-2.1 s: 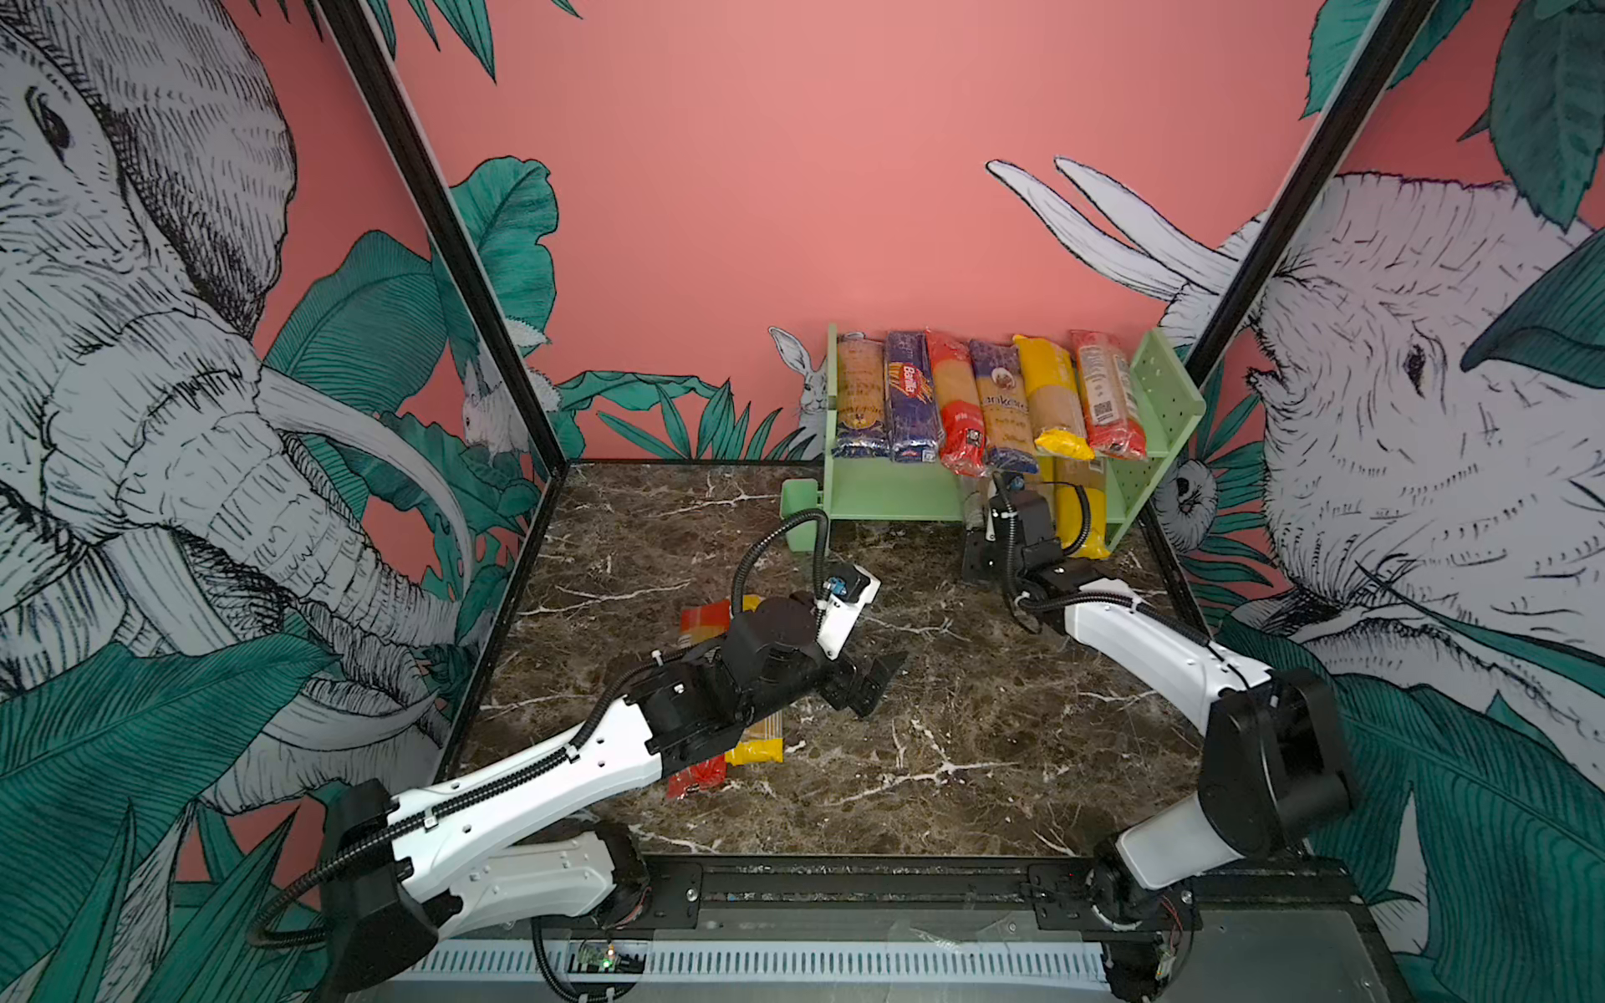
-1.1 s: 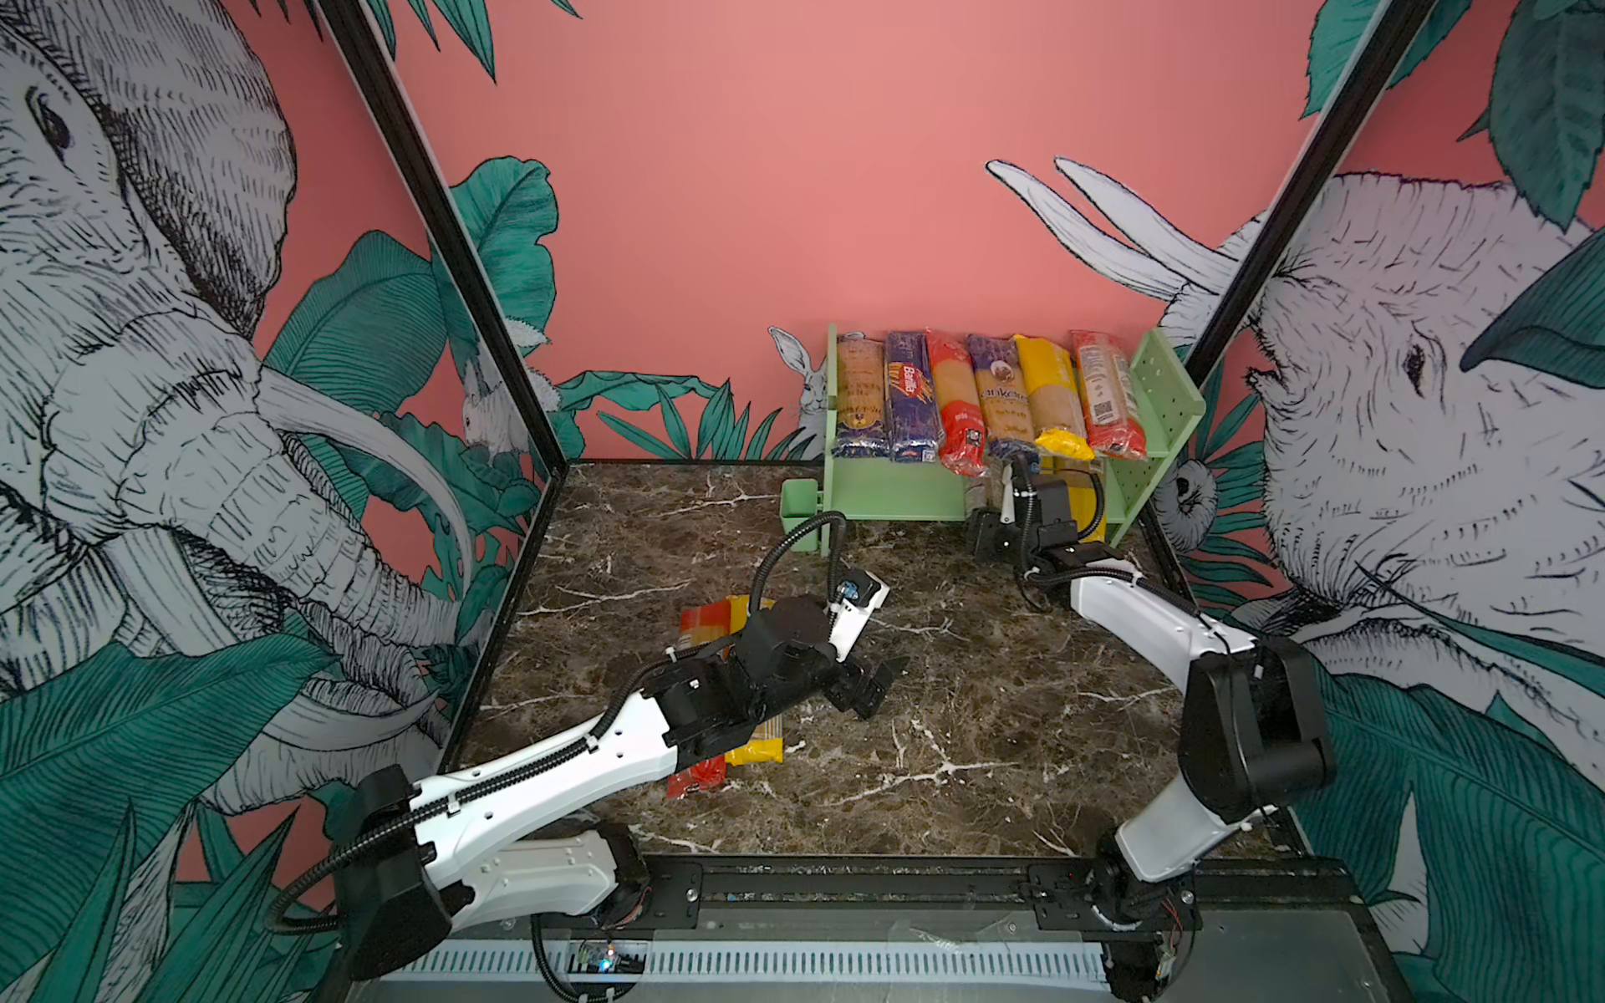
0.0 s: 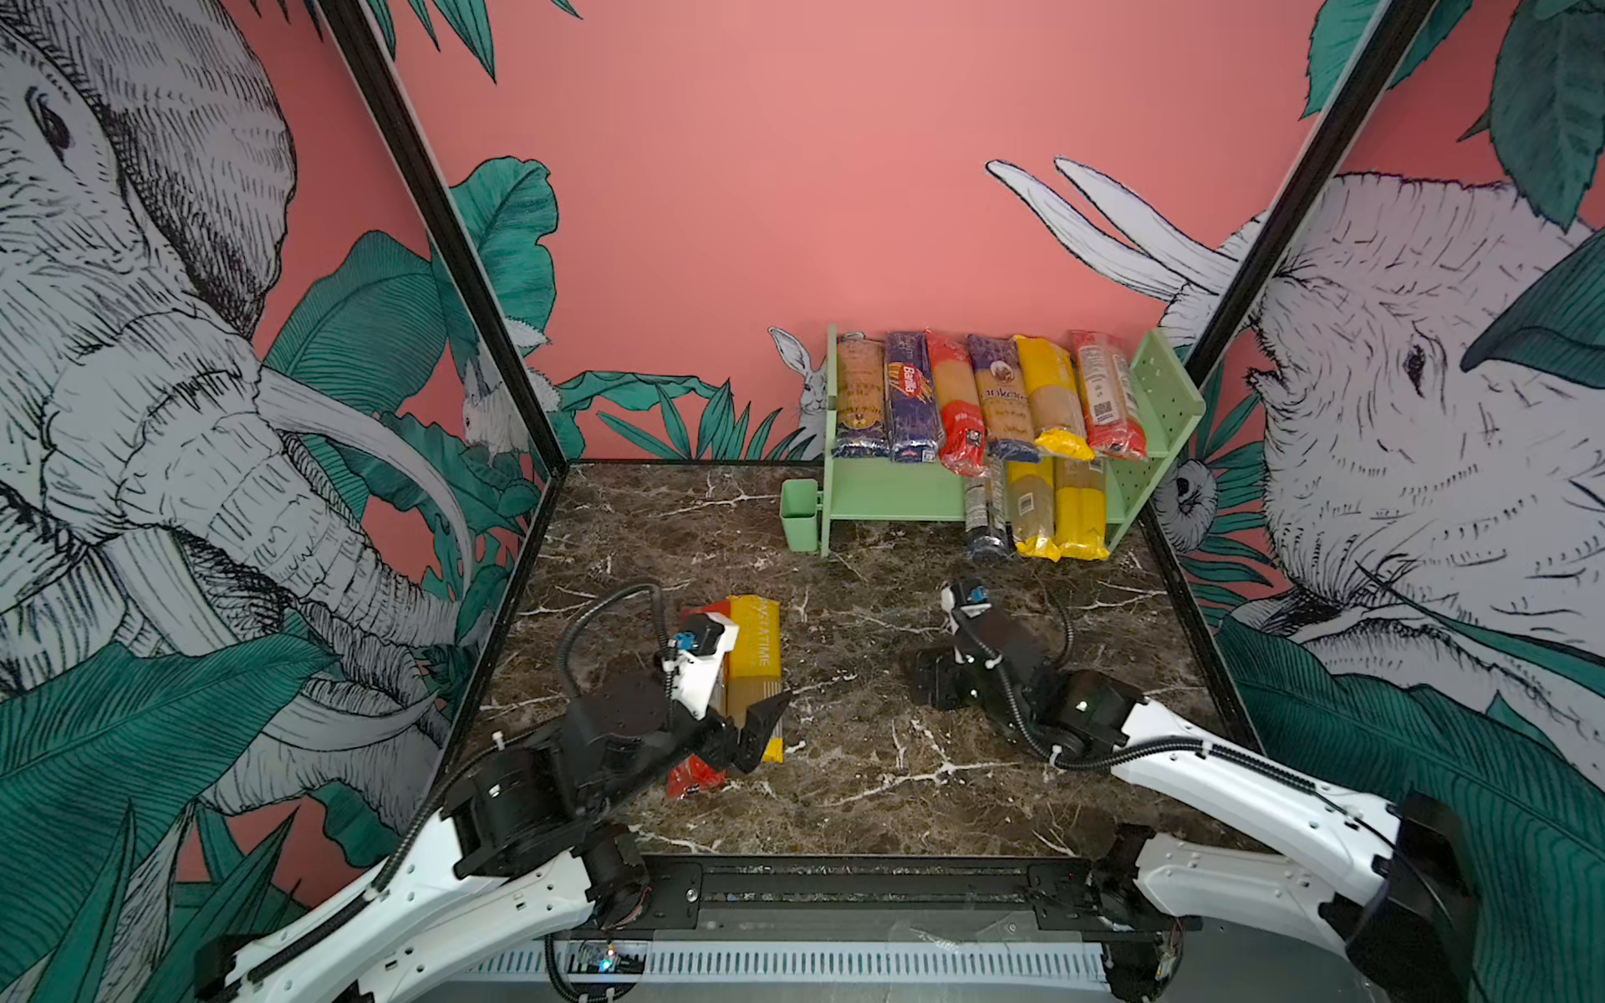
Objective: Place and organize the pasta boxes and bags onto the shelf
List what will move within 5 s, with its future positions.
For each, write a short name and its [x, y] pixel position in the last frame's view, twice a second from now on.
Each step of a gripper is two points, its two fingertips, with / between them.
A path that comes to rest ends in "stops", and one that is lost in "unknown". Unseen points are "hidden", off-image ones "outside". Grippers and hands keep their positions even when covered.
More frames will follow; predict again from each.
yellow spaghetti bag: [755, 677] [755, 677] [755, 677] [770, 662] [775, 657] [774, 656] [775, 651] [810, 685] [868, 639] [925, 587] [924, 515]
robot's left gripper: [727, 653]/[789, 695] [661, 687]/[726, 720] [640, 690]/[705, 723] [638, 688]/[703, 721] [641, 684]/[707, 715] [659, 678]/[726, 708] [665, 674]/[732, 703] [666, 672]/[733, 700] [679, 663]/[747, 692] [704, 645]/[772, 678] [716, 627]/[785, 664]
robot's right gripper: [901, 661]/[955, 654] [771, 749]/[831, 725] [720, 755]/[780, 731] [777, 733]/[836, 718] [770, 734]/[827, 708] [768, 726]/[821, 699] [777, 708]/[790, 704] [831, 738]/[846, 731] [889, 703]/[905, 696] [940, 655]/[957, 650] [923, 573]/[939, 570]

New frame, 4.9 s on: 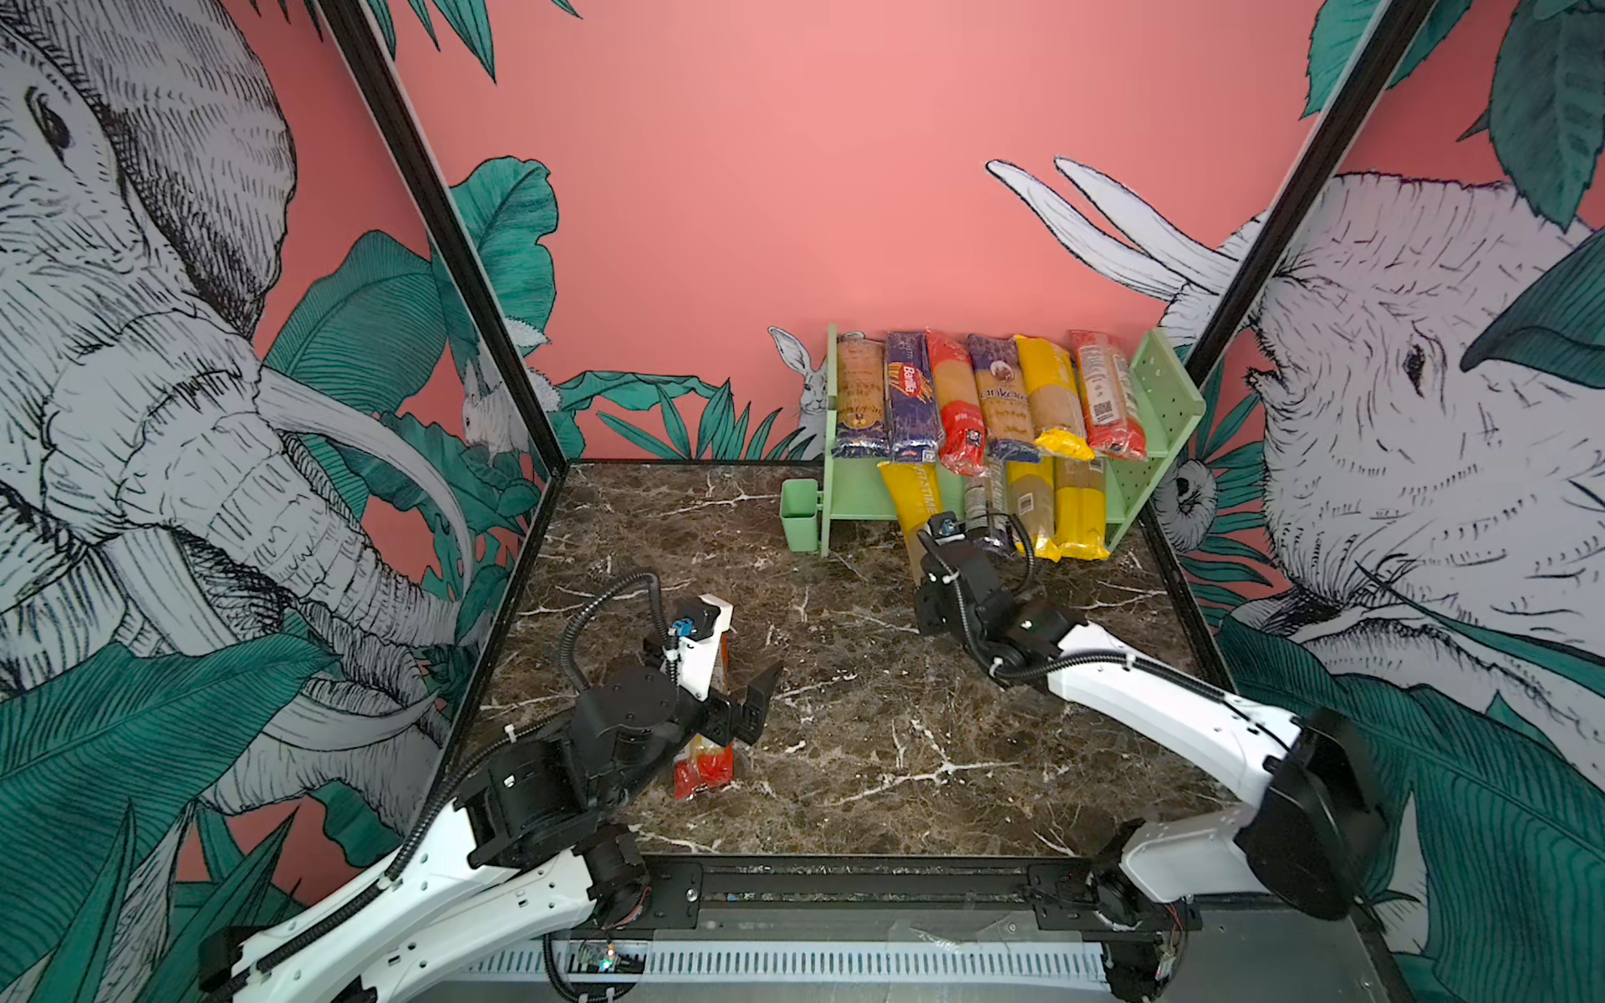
yellow spaghetti bag: [923, 519] [928, 486] stops
red-ended spaghetti bag: [702, 695] [702, 695] [702, 695] [702, 695] [702, 695] [702, 695] [702, 695] [709, 688] [721, 676] stops
robot's left gripper: [714, 629]/[783, 665] [711, 619]/[781, 658] [693, 617]/[765, 654] [689, 623]/[762, 661] [653, 651]/[726, 679] [610, 672]/[684, 697] [580, 699]/[651, 724] [565, 708]/[634, 732] [564, 707]/[634, 730] [607, 689]/[679, 712] [624, 673]/[697, 695]
robot's right gripper: [926, 582]/[943, 578] [924, 535]/[939, 534] [930, 520]/[945, 519] [912, 511]/[958, 512] [917, 521]/[974, 524] [828, 665]/[887, 648] [699, 758]/[760, 725] [658, 762]/[719, 731] [735, 749]/[791, 726] [793, 730]/[844, 693] [783, 692]/[825, 649]

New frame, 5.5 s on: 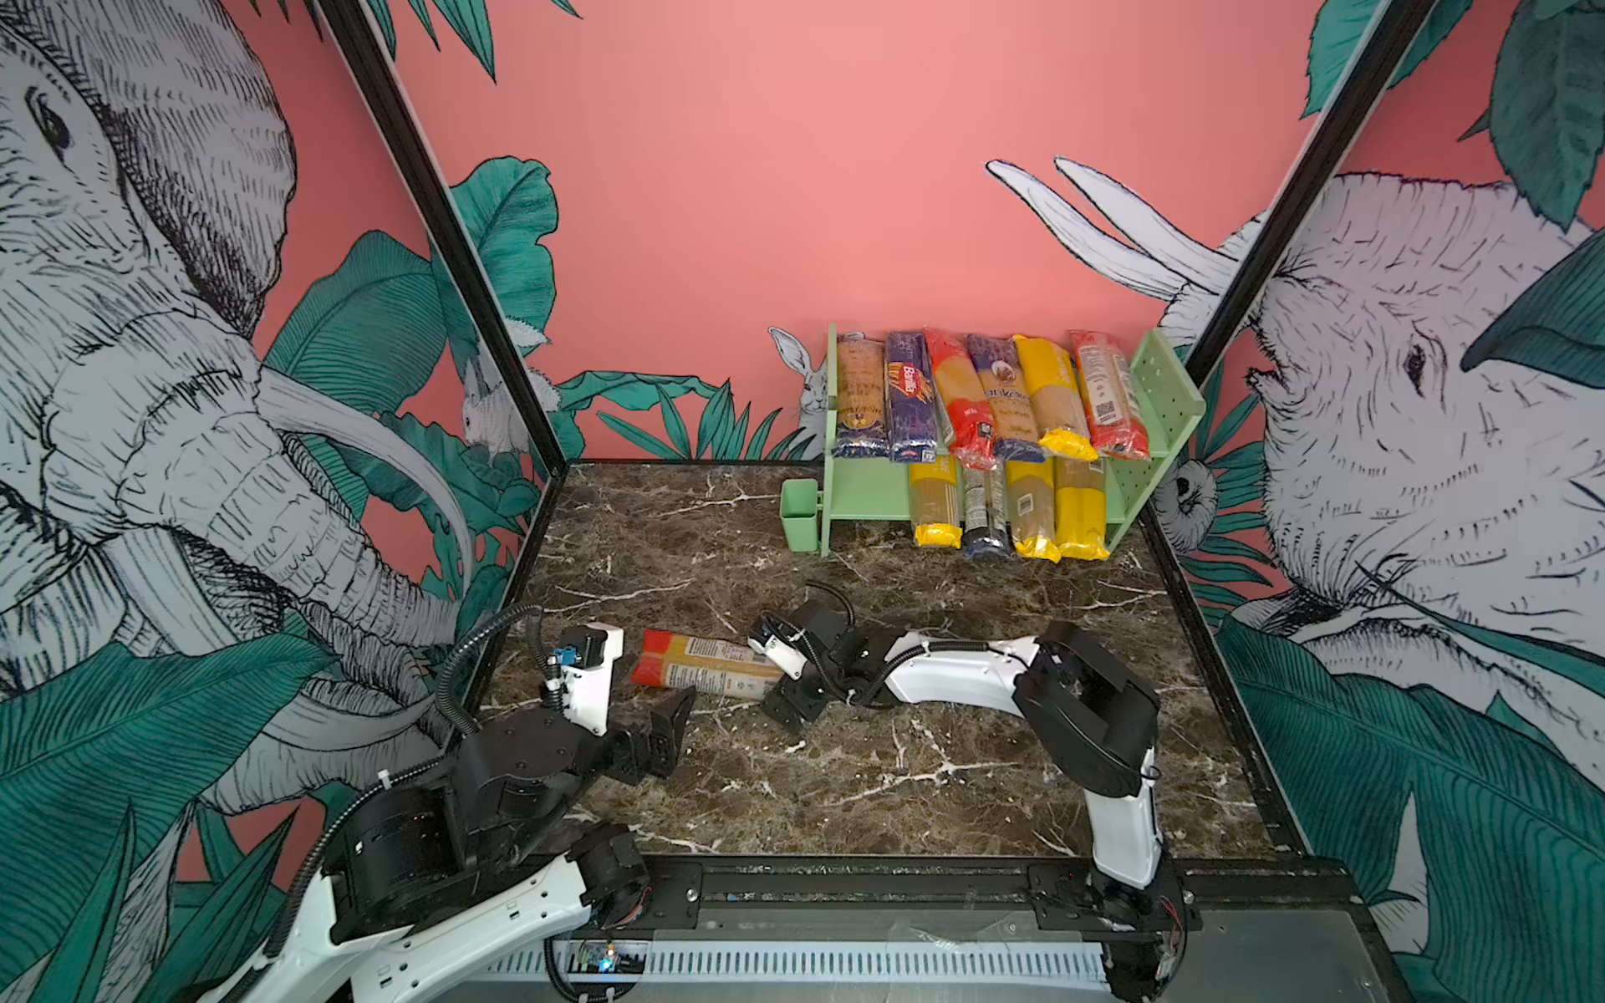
red-ended spaghetti bag: [725, 667] [725, 667] [725, 664] [726, 666] [735, 672] [740, 682] [793, 695] [845, 642] [893, 587] [888, 530] [881, 494]
robot's left gripper: [623, 668]/[697, 691] [618, 668]/[691, 690] [619, 665]/[693, 688] [619, 664]/[693, 688] [623, 667]/[697, 691] [618, 673]/[690, 695] [619, 673]/[690, 695] [648, 664]/[719, 691] [735, 638]/[802, 677] [771, 630]/[834, 673] [776, 622]/[838, 667]
robot's right gripper: [766, 713]/[800, 665] [765, 708]/[797, 658] [774, 692]/[806, 644] [764, 695]/[793, 650] [783, 707]/[792, 692] [786, 726]/[790, 722] [834, 739]/[838, 736] [883, 697]/[888, 694] [926, 649]/[931, 646] [916, 584]/[921, 583] [892, 532]/[897, 532]

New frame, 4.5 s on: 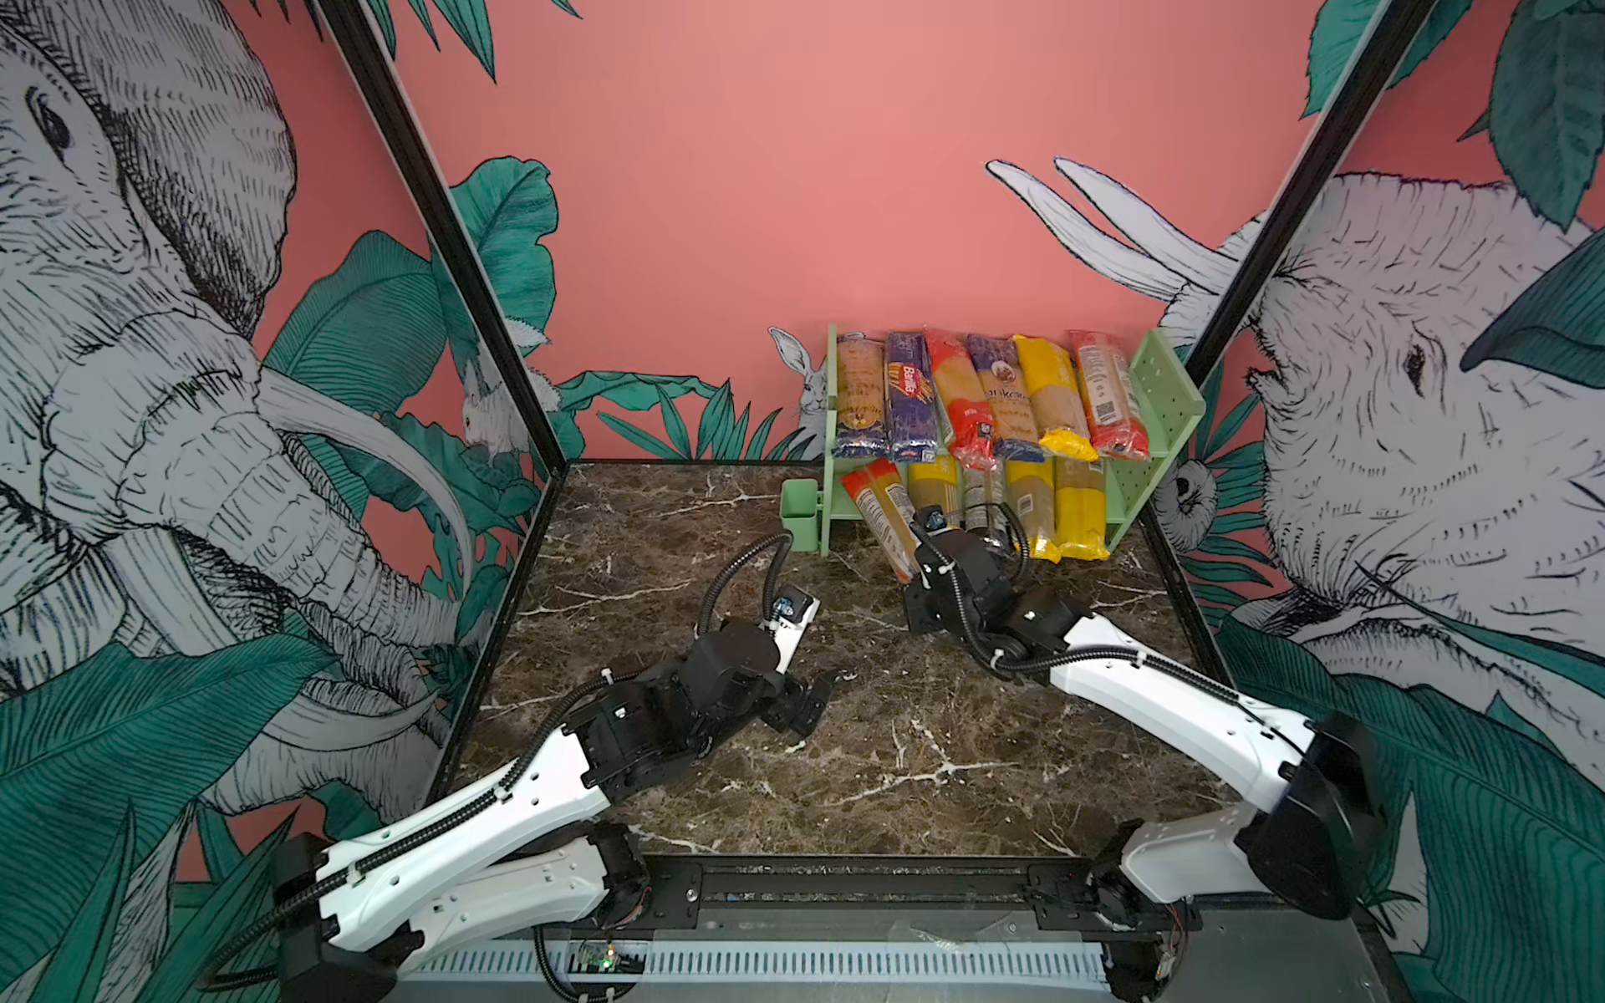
red-ended spaghetti bag: [888, 527] [880, 491] stops
robot's left gripper: [772, 630]/[835, 673] [775, 622]/[838, 666] [772, 631]/[833, 674] [766, 629]/[829, 670] [751, 633]/[815, 673] [715, 645]/[783, 679] [653, 648]/[730, 665] [651, 633]/[723, 643] [578, 644]/[651, 632] [578, 642]/[643, 631] [605, 603]/[666, 601]
robot's right gripper: [915, 581]/[920, 579] [890, 530]/[895, 530] [874, 518]/[878, 518] [843, 495]/[890, 497] [845, 503]/[896, 509] [851, 573]/[909, 574] [970, 633]/[1039, 623] [1042, 651]/[1120, 649] [1071, 638]/[1145, 648] [1054, 631]/[1119, 639] [1040, 612]/[1100, 616]

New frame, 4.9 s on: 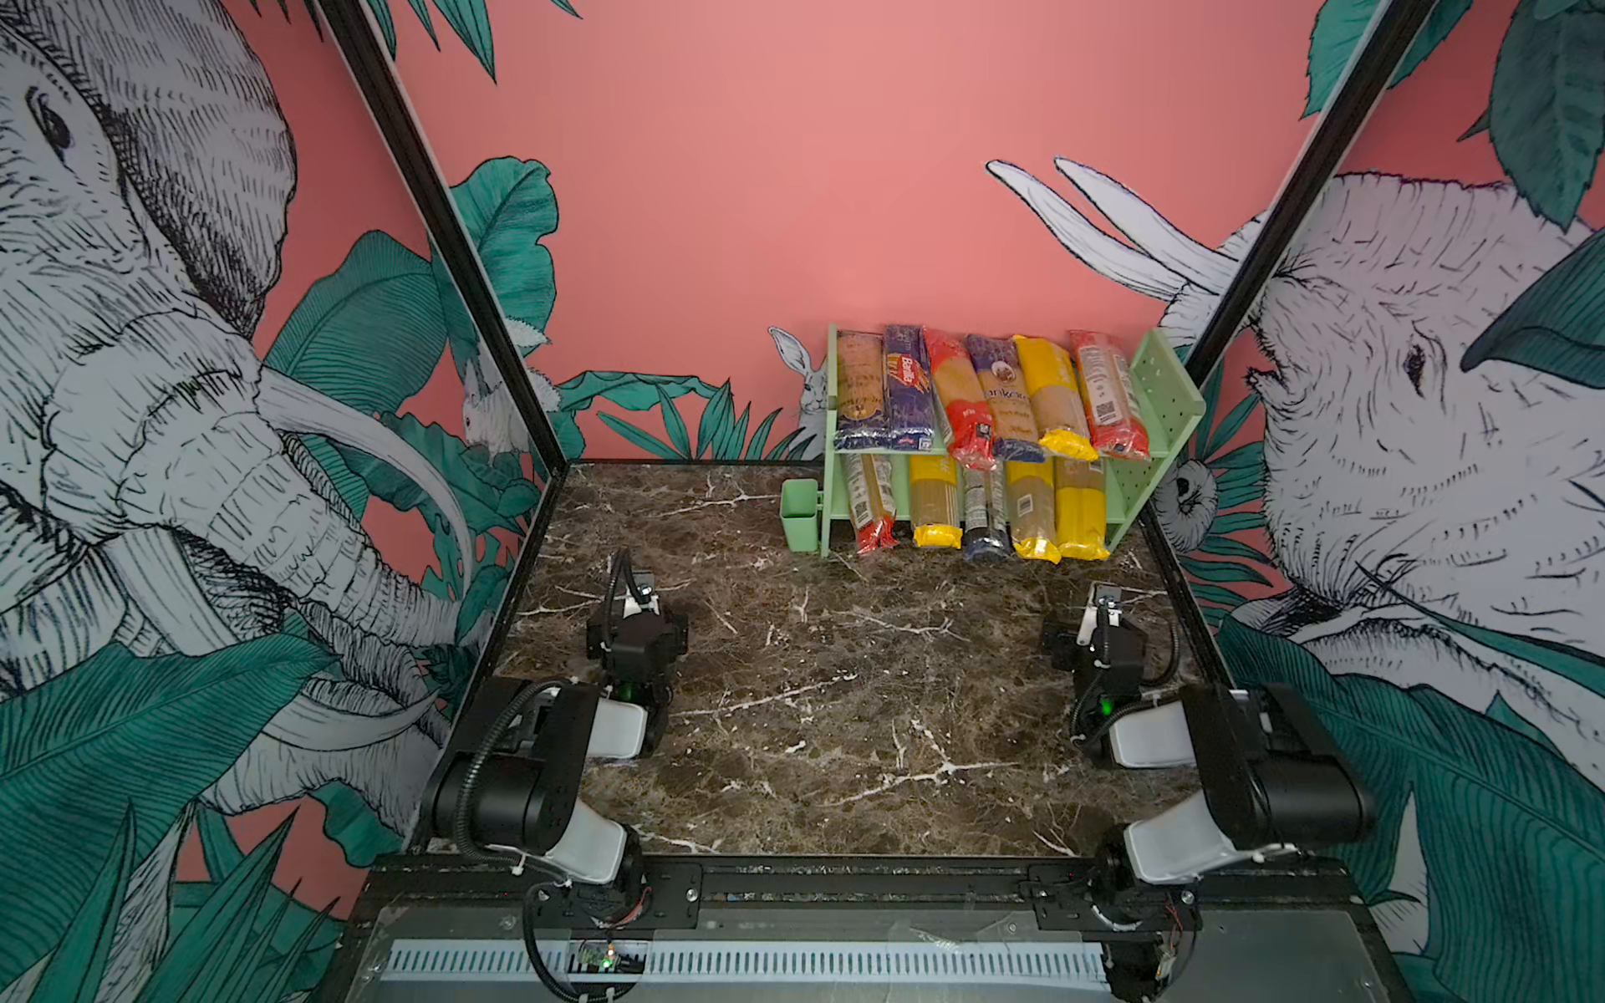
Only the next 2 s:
robot's right gripper: [1051, 612]/[1114, 620] [1029, 596]/[1088, 596] stops

